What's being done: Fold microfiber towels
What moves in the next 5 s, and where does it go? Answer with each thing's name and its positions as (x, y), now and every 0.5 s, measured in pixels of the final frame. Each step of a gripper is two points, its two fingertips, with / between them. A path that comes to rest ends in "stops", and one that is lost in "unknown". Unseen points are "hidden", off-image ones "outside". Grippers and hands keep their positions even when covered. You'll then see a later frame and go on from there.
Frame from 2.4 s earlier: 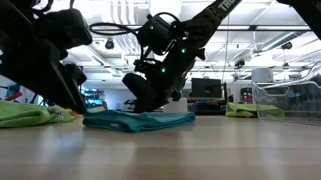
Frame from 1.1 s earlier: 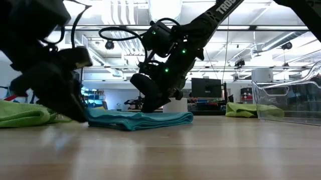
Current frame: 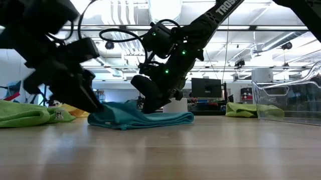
teal microfiber towel: (139, 117) (140, 115) (141, 119) (145, 119) (145, 119) (142, 119) (141, 119) (141, 119) (142, 117) (141, 120) (141, 120)
robot's left gripper: (102, 110)/(99, 113) (102, 120)/(100, 122) (102, 123)/(99, 125) (101, 131)/(99, 134) (101, 126)/(98, 129) (101, 124)/(97, 125) (99, 126)/(95, 128) stops
robot's right gripper: (143, 115)/(144, 115) (144, 115)/(145, 115) (143, 117)/(144, 117) (149, 117)/(150, 116) (146, 110)/(148, 110) (139, 120)/(140, 121) (147, 118)/(148, 118) (141, 107)/(143, 107) (129, 112)/(130, 112) (125, 100)/(126, 100) (110, 113)/(111, 114)

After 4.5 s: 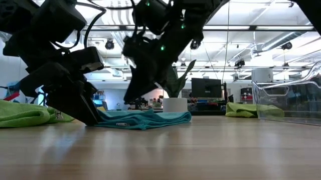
teal microfiber towel: (141, 120) (141, 120) (141, 120) (142, 121) (142, 121) (141, 123) (141, 123) (141, 122) (126, 122) (111, 123) (124, 120)
robot's left gripper: (99, 125)/(95, 127) (99, 125)/(95, 127) (99, 125)/(95, 127) (98, 126)/(95, 127) (91, 116)/(85, 116) (87, 95)/(78, 95) (100, 112)/(92, 117) (99, 112)/(98, 112) (76, 106)/(76, 106) (64, 109)/(64, 109) (96, 106)/(96, 106)
robot's right gripper: (125, 100)/(126, 100) (110, 113)/(111, 114) (114, 106)/(116, 106) (103, 125)/(104, 125) (100, 95)/(102, 95) (120, 92)/(123, 92) (129, 85)/(132, 86) (133, 90)/(135, 90) (136, 98)/(139, 98) (138, 126)/(141, 125) (156, 117)/(158, 116)

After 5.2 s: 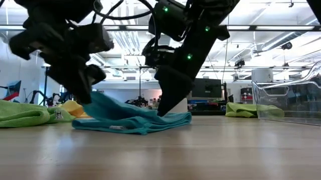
teal microfiber towel: (129, 118) (127, 120) (127, 120) (127, 120) (124, 123) (122, 122) (113, 119) (106, 119) (116, 119) (119, 119) (119, 119)
robot's left gripper: (89, 105)/(89, 105) (80, 116)/(74, 115) (55, 126)/(44, 125) (77, 127)/(70, 126) (79, 126)/(72, 126) (60, 120)/(51, 118) (83, 95)/(78, 90) (57, 88)/(50, 84) (76, 77)/(73, 73) (75, 108)/(83, 105) (86, 105)/(95, 100)
robot's right gripper: (158, 116)/(160, 115) (132, 101)/(134, 101) (98, 98)/(104, 98) (82, 111)/(87, 111) (68, 131)/(73, 130) (98, 99)/(102, 98) (135, 102)/(137, 102) (128, 123)/(128, 123) (145, 99)/(145, 99) (160, 68)/(160, 68) (163, 72)/(163, 72)

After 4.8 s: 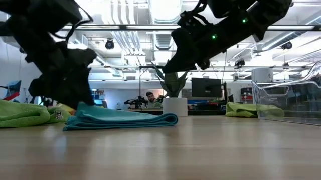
teal microfiber towel: (119, 118) (119, 119) (119, 118) (111, 118) (103, 118) (95, 117) (81, 118) (73, 119) (84, 119) (91, 119) (106, 119)
robot's left gripper: (84, 110)/(93, 106) (78, 117)/(88, 113) (82, 119)/(93, 114) (80, 119)/(89, 116) (98, 102)/(98, 102) (75, 104)/(75, 104) (56, 113)/(56, 113) (45, 122)/(47, 122) (56, 100)/(61, 97) (53, 117)/(56, 120) (79, 100)/(83, 101)
robot's right gripper: (163, 73)/(163, 73) (163, 73)/(163, 73) (164, 74)/(165, 74) (164, 75)/(165, 75) (164, 74)/(165, 75) (163, 74)/(164, 75) (132, 83)/(133, 83) (117, 122)/(120, 121) (124, 91)/(126, 91) (127, 125)/(128, 124) (129, 90)/(132, 90)

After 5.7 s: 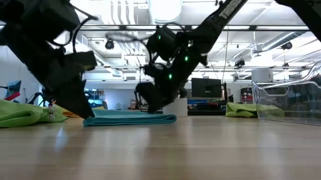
teal microfiber towel: (128, 118) (120, 119) (115, 120) (122, 120) (141, 118) (160, 117) (164, 117) stops
green microfiber towel: (24, 114) (24, 114) (24, 114) (24, 114) (24, 114) (24, 114) (24, 114) (24, 114) (52, 103) (99, 84) (135, 71)
robot's left gripper: (90, 119)/(93, 119) (81, 124)/(81, 123) (66, 127)/(63, 123) (75, 111)/(71, 102) (63, 85)/(54, 63) (33, 94)/(30, 88) (70, 104)/(69, 100) (51, 115)/(45, 111) (68, 104)/(68, 103) (91, 27)/(91, 27) outside
robot's right gripper: (148, 112)/(148, 112) (150, 105)/(150, 105) (148, 92)/(150, 93) (120, 78)/(125, 81) (126, 126)/(132, 124) (159, 92)/(164, 91) (154, 55)/(159, 58) (155, 57)/(159, 60) (151, 49)/(155, 53) (142, 27)/(146, 33) outside

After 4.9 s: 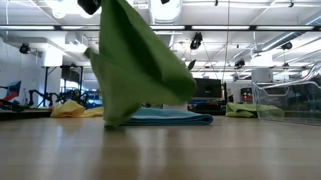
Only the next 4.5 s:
green microfiber towel: (136, 69) (129, 78) (122, 87) (121, 90) (122, 90) (135, 82) (143, 64) (164, 52) (187, 96) (208, 102)
robot's left gripper: outside (124, 14)/(124, 14) (125, 22)/(125, 22) (128, 18)/(128, 18) (127, 21)/(126, 21) (134, 59)/(135, 58) (147, 62)/(147, 60) (124, 24)/(123, 19) (145, 63)/(144, 59) (155, 109)/(153, 111)
robot's right gripper: outside outside/(136, 5) (128, 3)/(135, 11) (131, 12)/(138, 19) (134, 16)/(134, 16) outside outside outside outside (246, 16)/(246, 16)

